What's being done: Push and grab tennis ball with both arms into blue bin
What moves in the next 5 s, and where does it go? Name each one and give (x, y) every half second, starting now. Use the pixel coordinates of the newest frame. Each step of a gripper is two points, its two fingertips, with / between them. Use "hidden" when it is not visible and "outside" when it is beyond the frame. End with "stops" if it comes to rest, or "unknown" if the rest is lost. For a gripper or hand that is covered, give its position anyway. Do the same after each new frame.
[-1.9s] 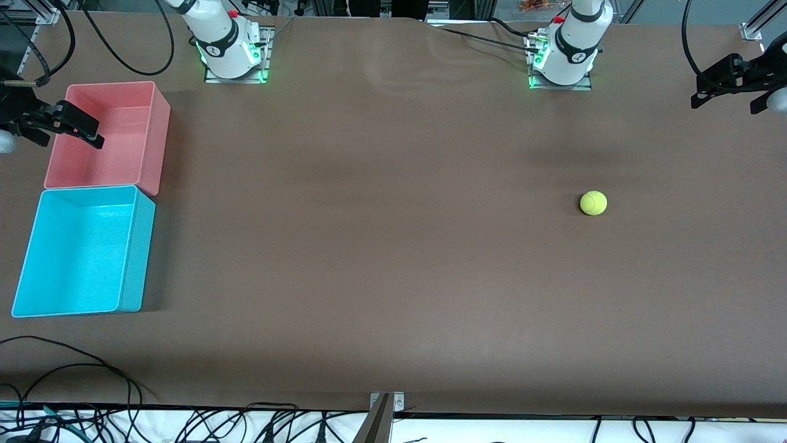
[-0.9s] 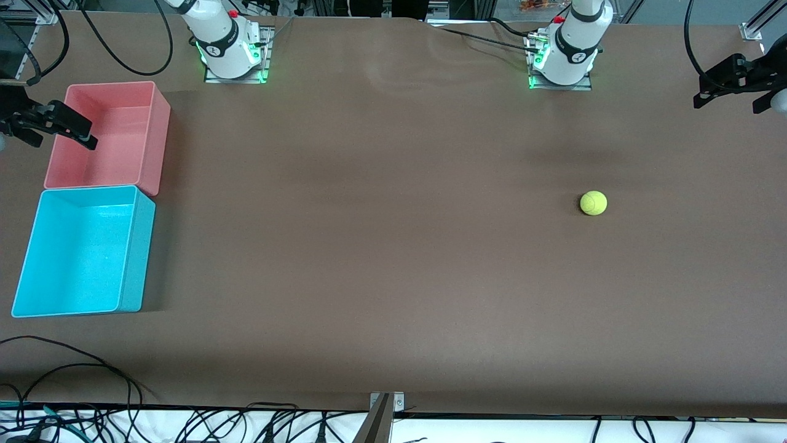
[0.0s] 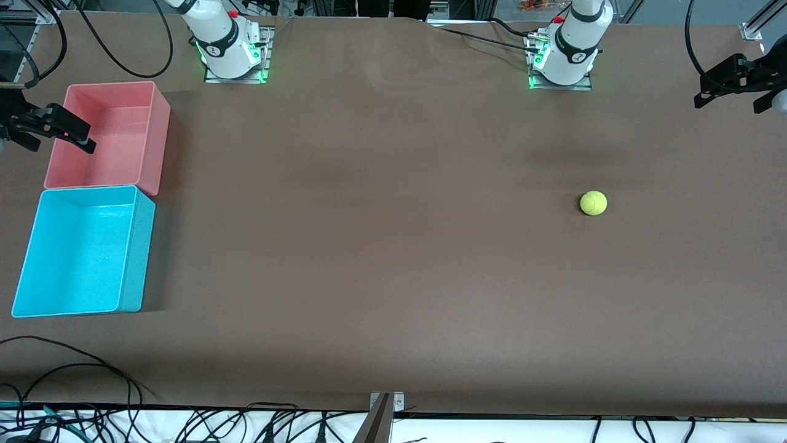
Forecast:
robot's left gripper: (699, 101)/(753, 106) (699, 101)/(753, 106) (699, 101)/(753, 106) (700, 101)/(754, 106) (700, 101)/(754, 106) (699, 101)/(753, 106) (692, 112)/(744, 117) (666, 154)/(709, 156) (647, 177)/(687, 179) (626, 190)/(663, 192) (621, 193)/(645, 197)

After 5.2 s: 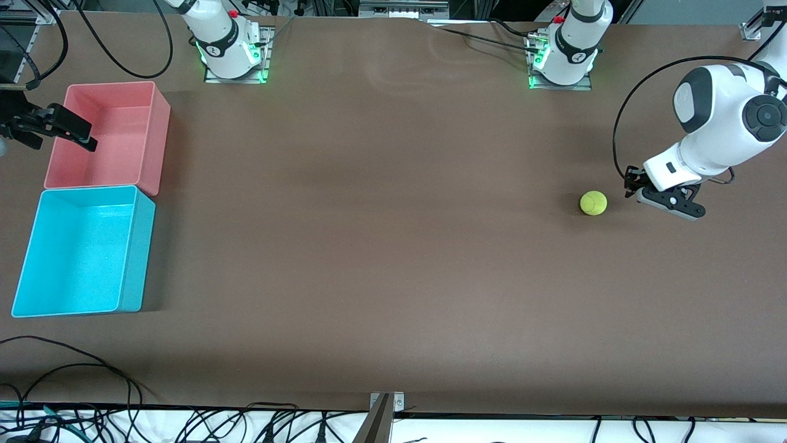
yellow tennis ball: (594, 203) (594, 203) (594, 203) (594, 203) (594, 203) (590, 203) (534, 206) (445, 208) (370, 207) (309, 205) (256, 203)
robot's left gripper: (627, 193)/(639, 197) (636, 197)/(636, 197) (633, 200)/(633, 200) (625, 202)/(625, 202) (617, 203)/(617, 203) (612, 203)/(612, 203) (548, 206)/(548, 206) (545, 207)/(545, 207) (547, 207)/(547, 207) (555, 206)/(557, 211) (560, 198)/(570, 221)
robot's right gripper: (42, 145)/(92, 147) (42, 144)/(92, 146) (42, 144)/(92, 146) (42, 144)/(92, 146) (42, 144)/(92, 146) (42, 144)/(92, 146) (43, 144)/(93, 146) (43, 144)/(93, 146) (59, 146)/(107, 148) (106, 166)/(148, 167) (151, 173)/(188, 173)

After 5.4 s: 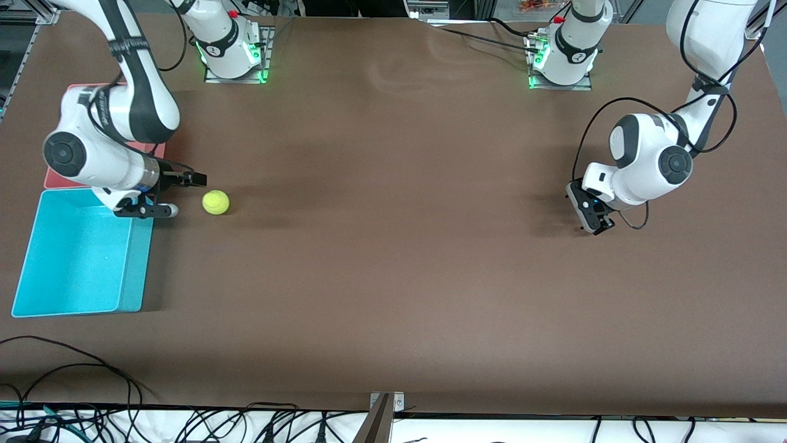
yellow tennis ball: (215, 202) (183, 197) (170, 186) (168, 179) (168, 178) (168, 178) hidden hidden hidden hidden hidden
robot's left gripper: (569, 197)/(583, 225) (602, 207)/(623, 236) (629, 193)/(657, 223) (651, 177)/(684, 207) (665, 151)/(704, 178) (669, 115)/(721, 136) (678, 106)/(736, 119) (676, 116)/(731, 123) stops
robot's right gripper: (169, 184)/(202, 183) (171, 207)/(202, 206) (167, 208)/(197, 207) (165, 206)/(196, 205) (152, 193)/(186, 197) (147, 180)/(181, 192) (151, 176)/(183, 192) (153, 173)/(183, 191) (155, 173)/(183, 189) (156, 173)/(180, 187) (156, 175)/(175, 186)

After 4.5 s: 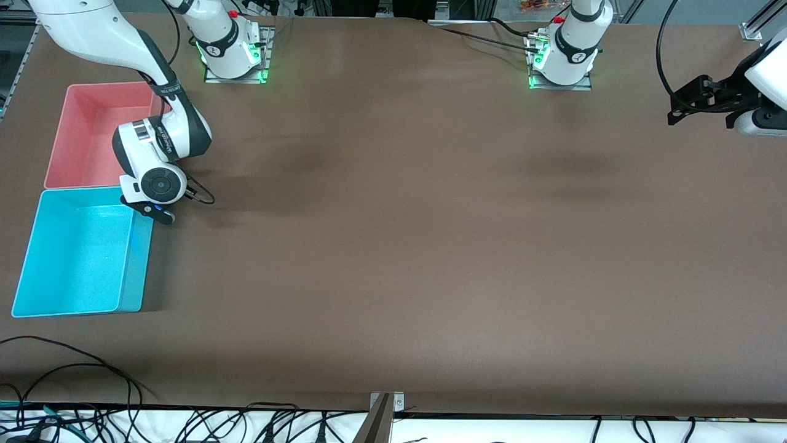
yellow tennis ball: hidden hidden hidden hidden hidden (95, 207) (105, 209) (116, 211) stops
robot's right gripper: (155, 173)/(181, 188) (156, 175)/(176, 186) (154, 179)/(174, 190) (124, 188)/(148, 198) (73, 199)/(101, 203) (79, 209)/(104, 209) (100, 212)/(120, 211) (98, 212)/(124, 210) (63, 222)/(97, 219) (12, 206)/(57, 204) outside/(35, 160)

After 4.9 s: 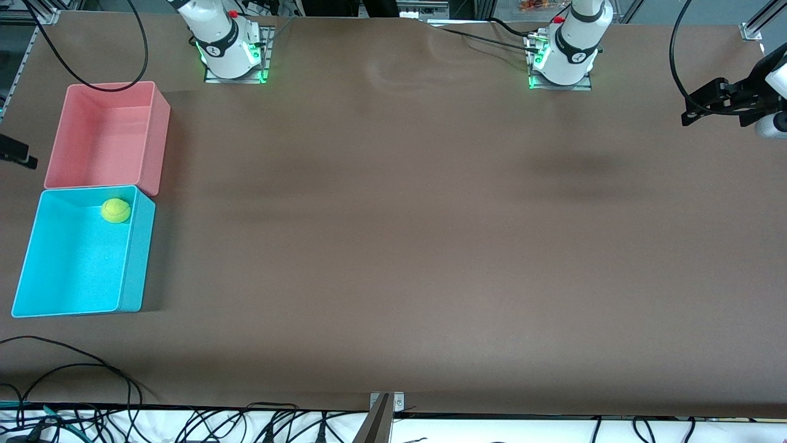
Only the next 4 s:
robot's right gripper: outside/(35, 165) outside/(49, 149) (34, 157)/(83, 158) (33, 154)/(82, 156) (33, 146)/(83, 147) (18, 133)/(70, 134) (9, 128)/(62, 129) (50, 129)/(101, 134) (62, 131)/(110, 136)

